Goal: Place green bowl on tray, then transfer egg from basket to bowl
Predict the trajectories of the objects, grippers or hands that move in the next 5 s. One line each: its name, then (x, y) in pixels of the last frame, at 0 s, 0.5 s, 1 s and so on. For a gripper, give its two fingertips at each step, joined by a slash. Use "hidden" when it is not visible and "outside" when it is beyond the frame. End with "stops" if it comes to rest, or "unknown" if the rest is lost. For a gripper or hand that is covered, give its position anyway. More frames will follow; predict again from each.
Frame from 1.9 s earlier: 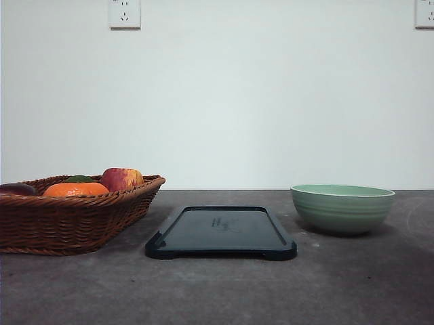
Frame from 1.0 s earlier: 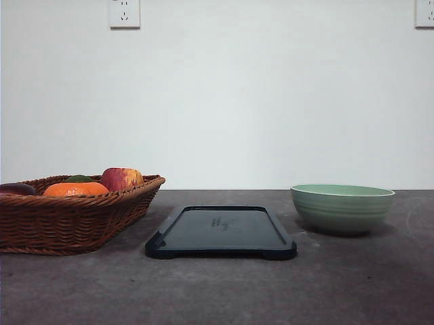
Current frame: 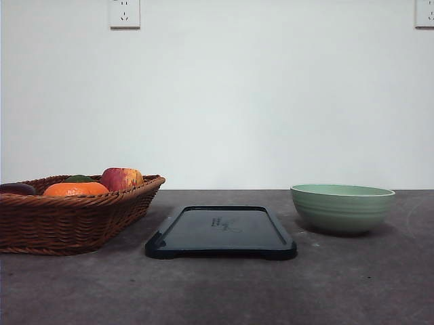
green bowl: (342, 209) (342, 209) (342, 209) (342, 209) (342, 209) (342, 209) (342, 209) (339, 190) (284, 129) (230, 159) (221, 190)
robot's right gripper: outside outside (425, 103)/outside (415, 118)/outside (379, 163)/(408, 171) (360, 182)/(381, 188) (378, 200)/(381, 201) (382, 192)/(383, 192) (321, 113)/(322, 114) (262, 148)/(262, 148) (256, 184)/(256, 184)

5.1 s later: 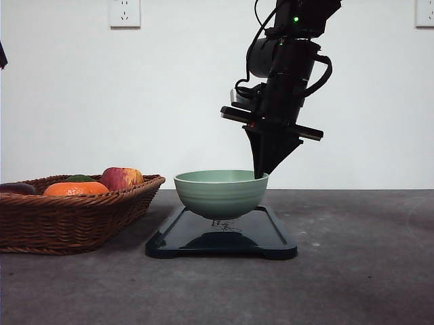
green bowl: (221, 194) (221, 198) (220, 204) stops
robot's left gripper: outside outside outside outside outside outside/(5, 65) (36, 106)/(68, 93) (73, 150)/(102, 144) (79, 182)/(107, 179) (76, 211)/(105, 209) (81, 214)/(98, 212)
robot's right gripper: (255, 184)/(255, 184) (253, 188)/(254, 188) (247, 183)/(258, 185) (250, 144)/(262, 147) (288, 149)/(300, 151) (346, 159)/(359, 162) (349, 144)/(361, 148) stops

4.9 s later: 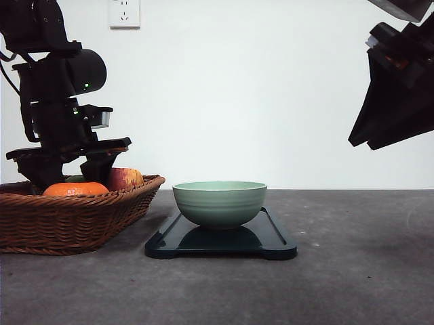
brown egg: hidden hidden (72, 162) (119, 113) (180, 86) (196, 120) (209, 159) (220, 192) hidden hidden hidden
robot's left gripper: (80, 213)/(99, 212) (82, 213)/(94, 212) (74, 178)/(86, 177) (114, 120)/(125, 117) (182, 90)/(192, 87) (209, 135)/(219, 132) (221, 188)/(232, 187) (226, 198)/(236, 197) (222, 211)/(240, 210) (221, 201)/(244, 200) (210, 167)/(235, 163)
robot's right gripper: (349, 144)/(362, 148) (349, 144)/(362, 148) (349, 144)/(362, 148) (349, 144)/(362, 148) (349, 144)/(362, 148) (350, 145)/(363, 149) (356, 154)/(370, 157) stops

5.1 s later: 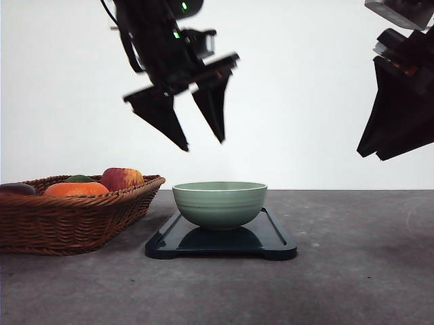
robot's left gripper: (197, 151)/(223, 145) (164, 119)/(190, 109) (48, 134)/(79, 123) outside outside outside outside outside stops
robot's right gripper: (358, 155)/(371, 159) (364, 162)/(377, 166) (364, 162)/(377, 166) (374, 168)/(375, 168) (366, 159)/(367, 160) (364, 157)/(365, 157) (364, 157)/(365, 157) (364, 156)/(365, 157) (398, 124)/(399, 124) outside outside

